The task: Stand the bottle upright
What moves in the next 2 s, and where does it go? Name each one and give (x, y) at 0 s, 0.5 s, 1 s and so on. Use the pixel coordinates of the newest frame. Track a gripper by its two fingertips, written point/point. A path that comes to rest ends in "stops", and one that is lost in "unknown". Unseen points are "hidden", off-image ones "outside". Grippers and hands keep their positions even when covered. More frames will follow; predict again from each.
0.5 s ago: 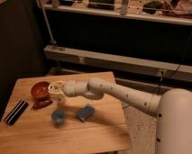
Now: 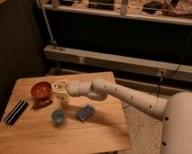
clear plastic bottle with white cap: (60, 93) (59, 101) (59, 103) stops
robot's right gripper: (58, 78)/(53, 98) (61, 79)/(55, 99) (61, 79)/(56, 100) (64, 78)/(61, 101) (71, 72)/(72, 96)

